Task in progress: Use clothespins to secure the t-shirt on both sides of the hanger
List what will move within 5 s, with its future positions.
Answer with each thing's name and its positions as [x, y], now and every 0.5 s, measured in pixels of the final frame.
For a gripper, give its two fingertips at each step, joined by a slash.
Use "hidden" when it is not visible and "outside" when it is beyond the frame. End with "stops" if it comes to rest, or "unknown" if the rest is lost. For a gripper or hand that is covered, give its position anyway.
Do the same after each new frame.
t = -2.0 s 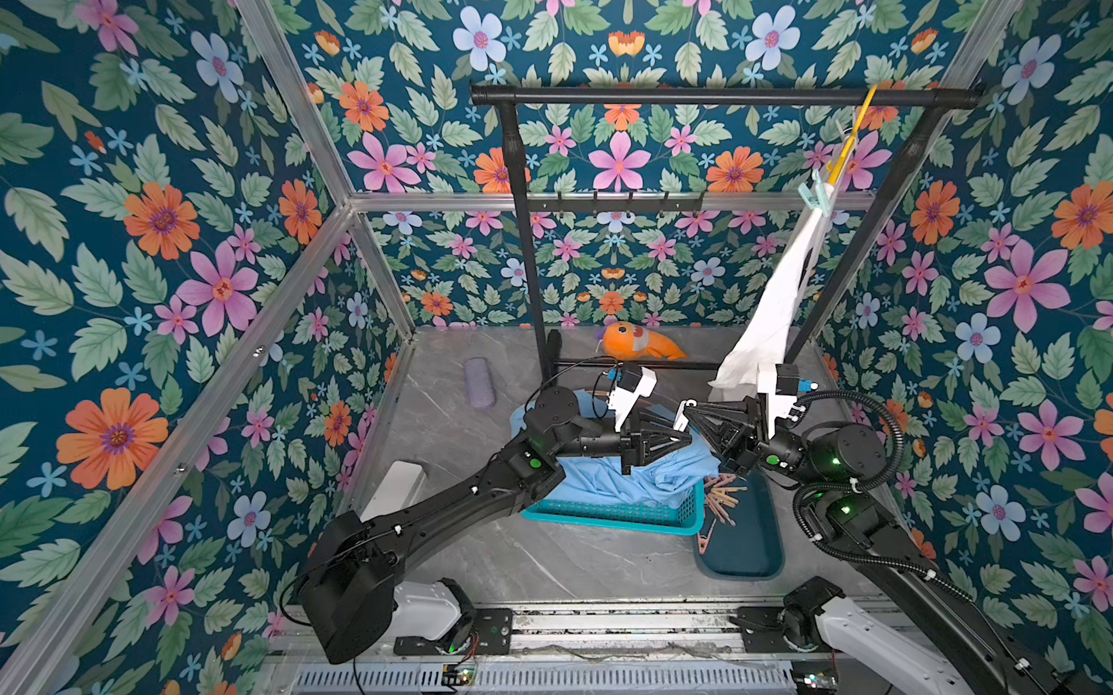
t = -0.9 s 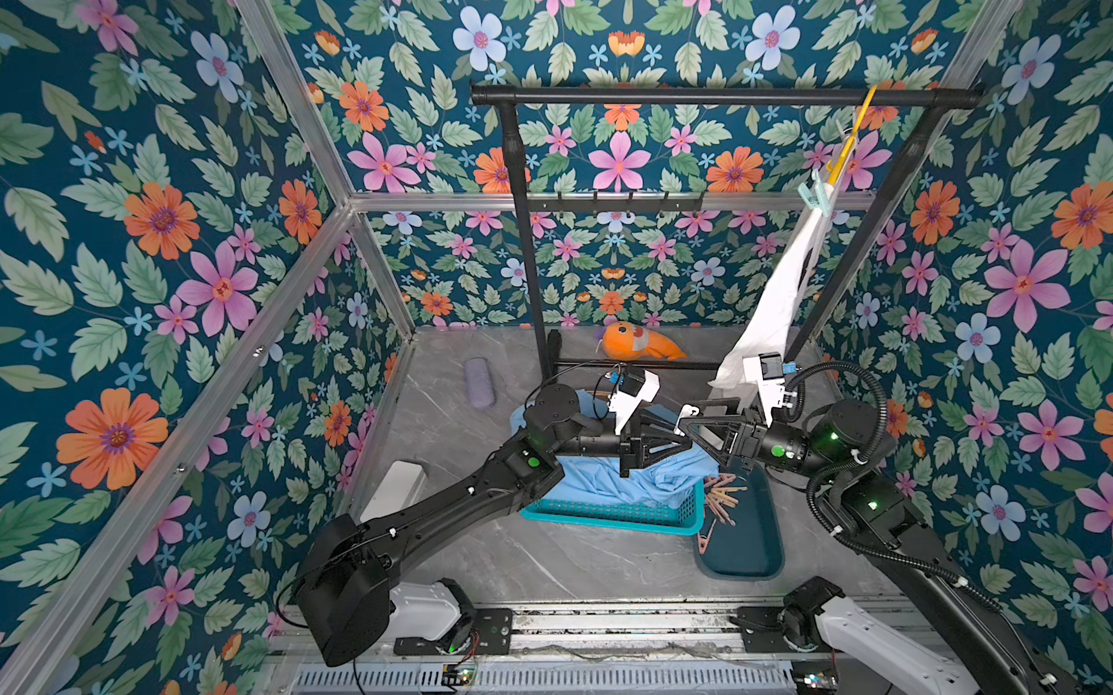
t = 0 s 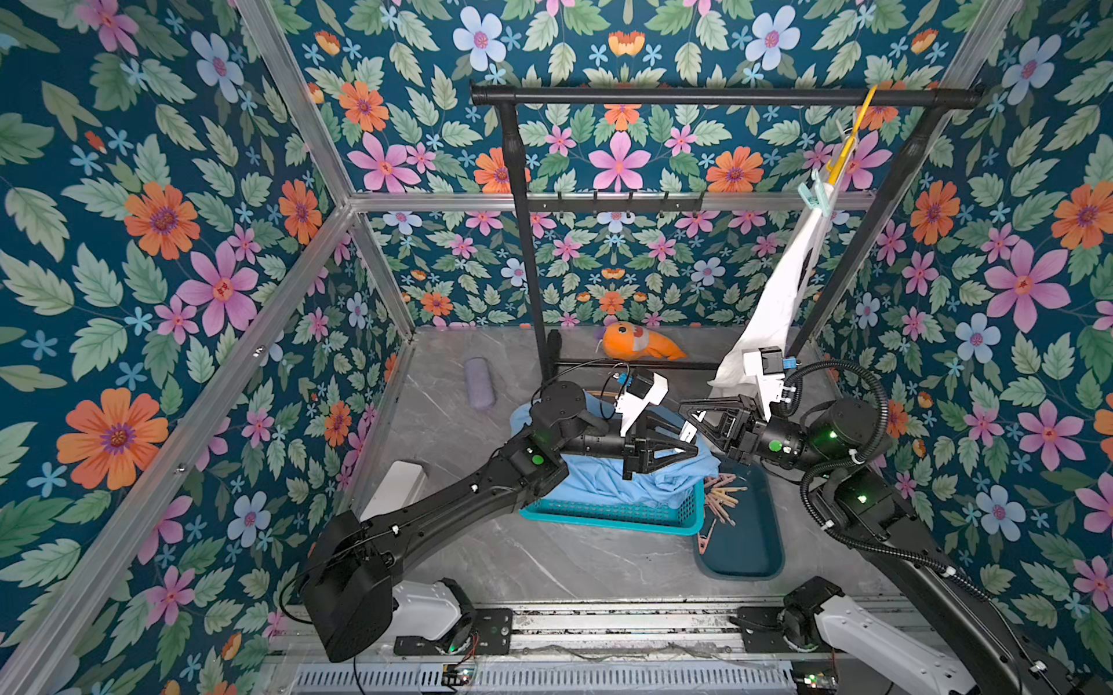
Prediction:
white clothespin: [690, 429] [696, 431] [700, 438] [694, 444] [691, 446] [693, 445] [697, 442] [697, 432] [696, 407] [690, 391] [691, 396]
yellow-orange clothespin: [718, 495] [718, 495] [718, 495] [718, 495] [718, 495] [730, 495] hidden hidden [821, 516] stops
light blue t-shirt: [614, 453] [614, 453] [614, 453] [614, 453] [614, 453] [618, 452] [633, 461] [631, 461] [630, 464] [638, 469] [640, 468]
wooden hanger: hidden [623, 405] [623, 405] [623, 405] [623, 405] [620, 395] [615, 384] [607, 379] [609, 389] [612, 400] [613, 399]
turquoise plastic basket: [612, 480] [612, 480] [612, 480] [612, 480] [612, 480] [625, 488] [653, 500] stops
dark teal clothespin tray: [739, 518] [739, 518] [739, 518] [739, 518] [739, 518] [753, 523] [816, 537] [837, 540] stops
robot's left gripper: [695, 439]/[697, 448] [681, 419]/[693, 461] [619, 373]/[644, 398] [594, 370]/[614, 395] [597, 376]/[613, 401] [604, 390]/[609, 399] [602, 385]/[603, 386] [585, 378]/[586, 380] [580, 384]/[581, 386] [586, 390]/[587, 393] [587, 392]/[588, 394]
robot's right gripper: [679, 409]/[679, 406] [683, 408]/[684, 406] [695, 415]/[698, 414] [683, 422]/[686, 421] [680, 423]/[682, 422] [682, 422]/[684, 421] [685, 419]/[688, 417] [687, 409]/[690, 407] [685, 383]/[687, 380] [680, 369]/[682, 366] [673, 382]/[674, 378]

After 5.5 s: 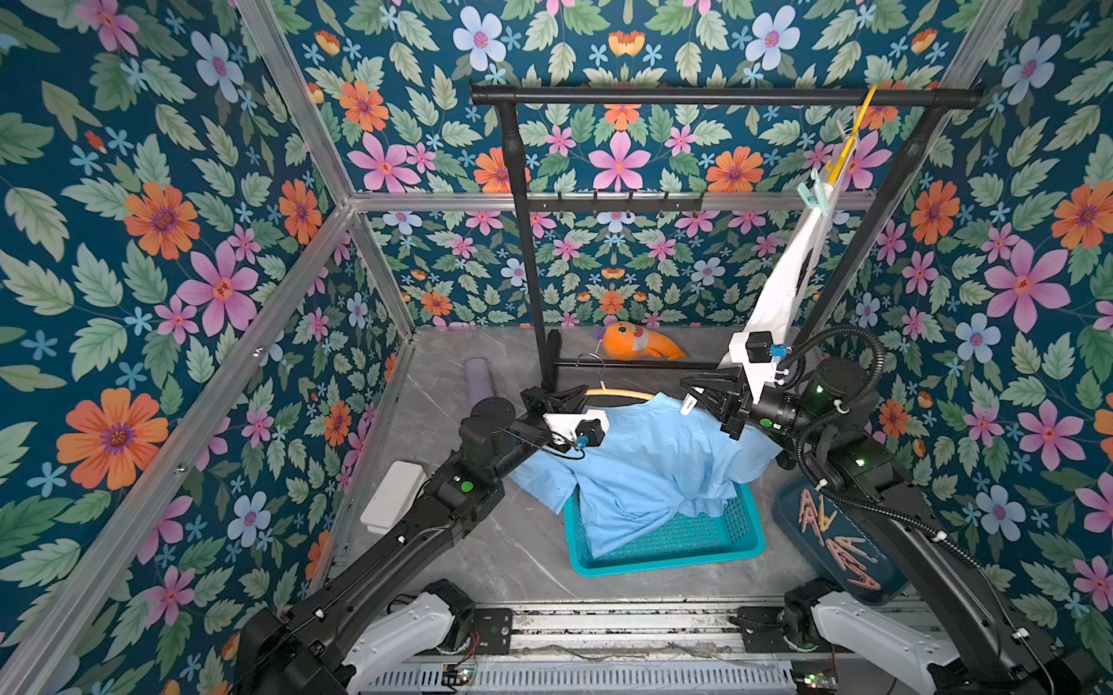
white clothespin: [692, 401] [689, 407] [694, 415] [689, 417] [686, 421] [685, 427] [685, 428] [695, 410] [701, 404] [702, 399] [705, 414]
robot's right gripper: [681, 381]/[683, 377] [677, 387]/[679, 383] [684, 396]/[685, 392] [682, 398]/[683, 395] [679, 398]/[680, 396] [686, 401]/[686, 399] [675, 409]/[676, 406] [686, 395]/[687, 392] [679, 410]/[686, 396] [687, 414]/[704, 393] [723, 426]/[750, 416]

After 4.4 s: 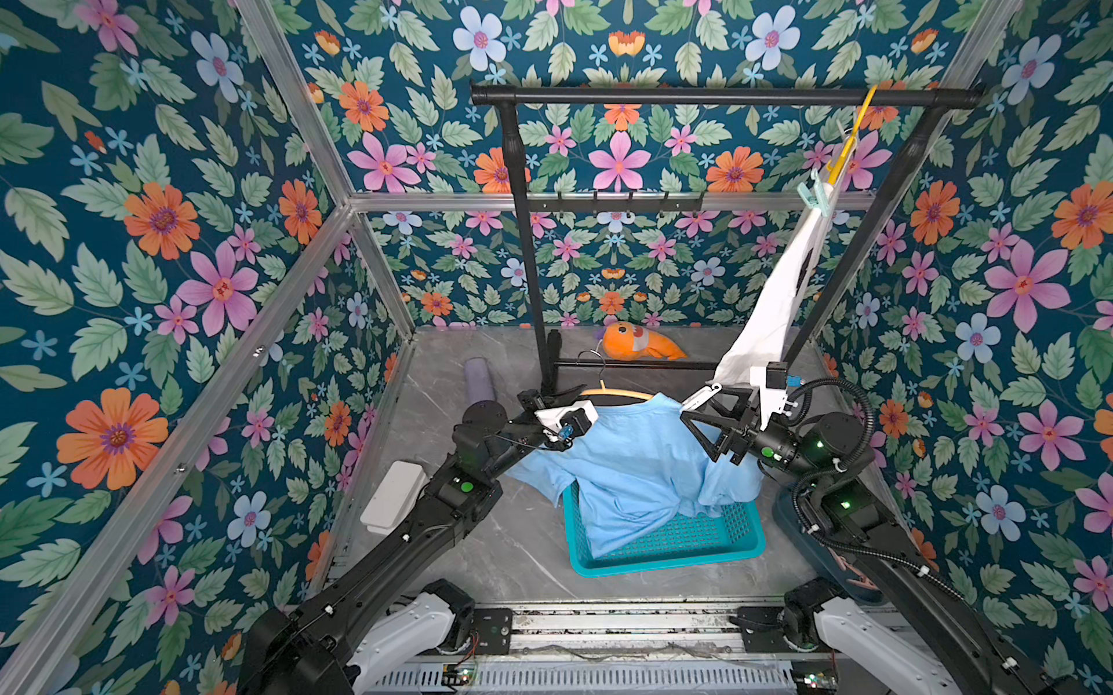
white clothespin: [701, 396] [704, 411] [708, 427] [703, 444] [694, 455] [676, 455] stops
yellow-orange clothespin: hidden hidden [821, 516] hidden hidden hidden hidden hidden hidden [762, 509] [763, 507]
light blue t-shirt: [637, 466] [641, 474] [645, 483] [640, 491] [630, 493] [617, 488] stops
wooden hanger: [610, 398] [617, 410] [623, 423] [625, 433] [620, 437] [605, 436] stops
turquoise plastic basket: [659, 502] [659, 502] [659, 502] [659, 502] [652, 500] [631, 495] stops
dark teal clothespin tray: [842, 540] [842, 540] [842, 540] [844, 539] [847, 535] [845, 539] [841, 537] [832, 534] [808, 527] [784, 520] [784, 520]
robot's left gripper: [586, 386]/[589, 390] [587, 381]/[589, 384] [609, 412]/[610, 415] [607, 423]/[608, 427] [606, 415]/[609, 429] [586, 387]/[600, 412] [576, 385]/[597, 408] stops
robot's right gripper: [682, 414]/[697, 391] [715, 425]/[740, 414] [783, 434]/[821, 455] [775, 497]/[799, 519] [730, 499]/[748, 515] [712, 483]/[737, 501] [802, 511]/[809, 520] [772, 510]/[778, 518] [724, 493]/[731, 500] [756, 494]/[768, 505] [758, 487]/[771, 496]

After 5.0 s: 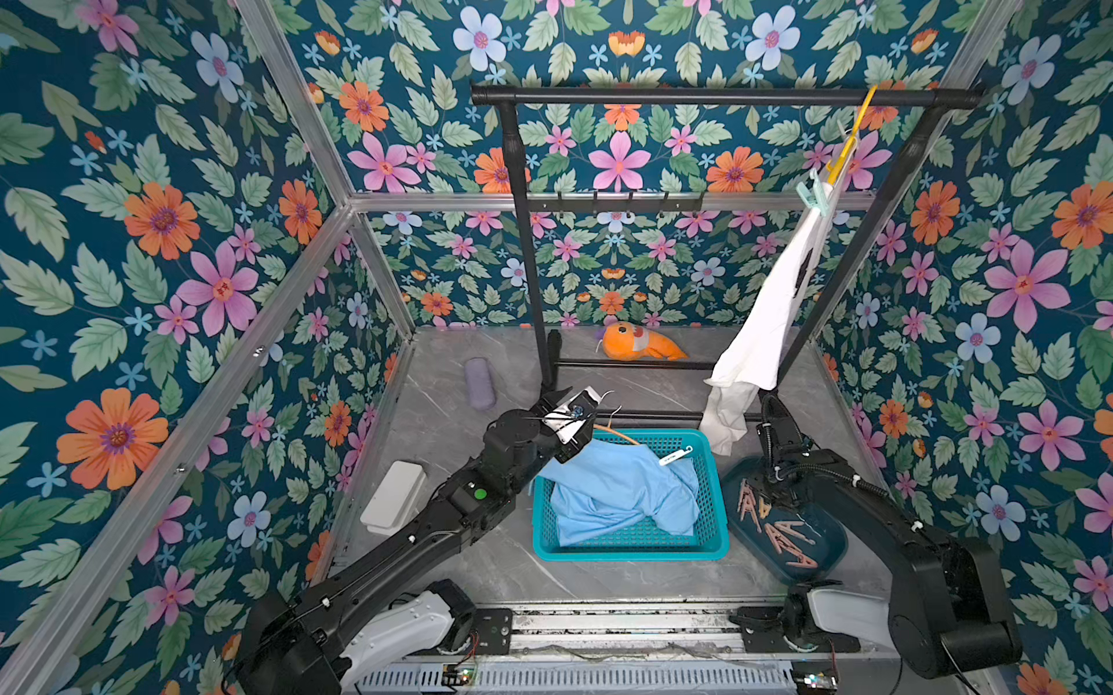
yellow-orange clothespin: [763, 507] [761, 507] [762, 504] [723, 453] [689, 421] [673, 420] [668, 421] [664, 420] [664, 423] [665, 429] [667, 435]
robot's left gripper: [574, 390]/[595, 414] [570, 392]/[592, 414] [569, 391]/[591, 413] [604, 395]/[627, 428] [660, 414]/[671, 459] [674, 421]/[678, 451] [678, 434]/[679, 439] [676, 432]/[677, 440] [658, 439]/[660, 449] [670, 450]/[670, 460] [673, 446]/[674, 456]
robot's right gripper: [758, 487]/[771, 496] [754, 485]/[763, 491] [760, 492]/[760, 492] [753, 429]/[753, 429] [686, 413]/[686, 412] [676, 418]/[676, 417] [674, 424]/[674, 423] [679, 445]/[676, 414] [684, 461]/[683, 411] [676, 477]/[668, 421] [662, 458]/[661, 422]

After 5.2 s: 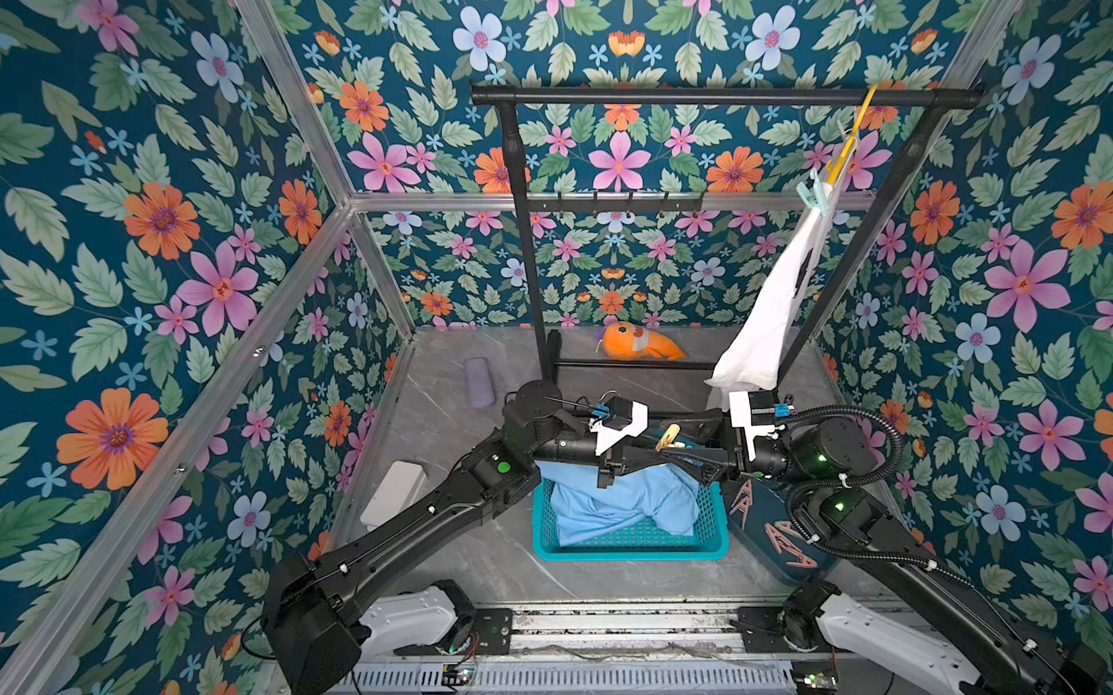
yellow-orange clothespin: [668, 438] [668, 445] [671, 439] [675, 426] [671, 429] [659, 437] [652, 440] [650, 440] [650, 438] [634, 423] [588, 410]
light blue t-shirt: [605, 481] [605, 481] [605, 481] [605, 481] [605, 481] [605, 481] [605, 481] [605, 481] [600, 476] [617, 472] [630, 469]
wooden hanger: [603, 434] [603, 434] [603, 434] [603, 434] [603, 434] [603, 434] [603, 434] [603, 434] [600, 426] [617, 421] [631, 417]
robot's left gripper: [674, 446]/[674, 456] [674, 445]/[674, 459] [666, 415]/[673, 475] [590, 377]/[612, 416] [518, 371]/[544, 396] [514, 408]/[533, 427] [519, 420]/[535, 437] [526, 427]/[533, 435] [526, 424]/[528, 426] [525, 411]/[528, 415] [550, 407]/[553, 412]
robot's right gripper: [661, 451]/[660, 427] [661, 439]/[661, 434] [662, 437]/[662, 431] [670, 412]/[673, 407] [659, 421]/[660, 417] [650, 432]/[651, 427] [644, 429]/[645, 424] [643, 429]/[644, 424] [643, 429]/[644, 424] [644, 411]/[645, 406] [579, 400]/[580, 395]

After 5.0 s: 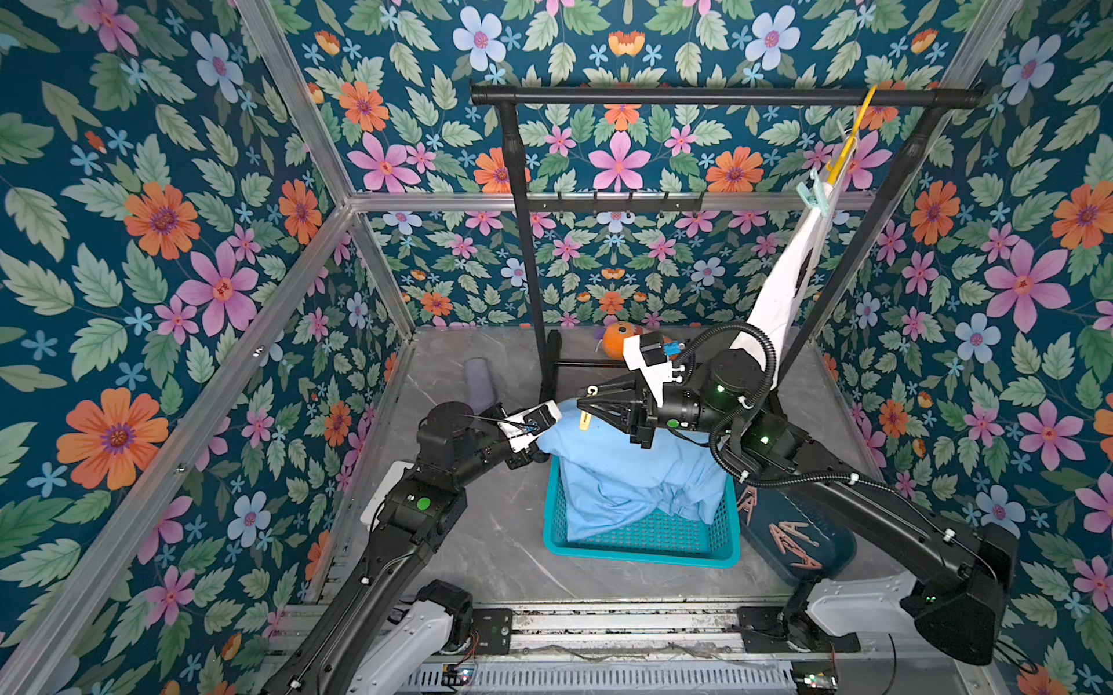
white clothespin: hidden hidden hidden [720, 460] [725, 464] [730, 469] [734, 474] hidden hidden [781, 471] [760, 448]
yellow-orange clothespin: [588, 410] [570, 403] [563, 404] [563, 412] [564, 419] [566, 426] [567, 431] [567, 422] [580, 416] [587, 412] [572, 405]
light blue t-shirt: [630, 469] [631, 470] [632, 473] [633, 477] [634, 481] [635, 485] [637, 488] [640, 474] [657, 478] [667, 483] [659, 474]
wooden hanger: [631, 417] [634, 421] [636, 426] [638, 431] [641, 437] [644, 442] [647, 447] [649, 424] [666, 427] [677, 430] [666, 417]
robot's left gripper: [550, 407]/[553, 412] [546, 409]/[549, 414] [551, 412]/[553, 418] [550, 420]/[552, 425] [551, 423]/[553, 428] [550, 427]/[553, 433] [551, 433]/[554, 438] [551, 414]/[554, 420] [563, 402]/[565, 408] [570, 396]/[572, 402] [556, 395]/[558, 400]
robot's right gripper: [579, 400]/[580, 395] [553, 388]/[555, 384] [552, 392]/[554, 388] [553, 404]/[555, 399] [555, 412]/[556, 407] [556, 421]/[556, 415] [559, 430]/[560, 424] [569, 434]/[582, 383] [594, 429]/[609, 369] [590, 413]/[609, 359] [572, 391]/[603, 358]

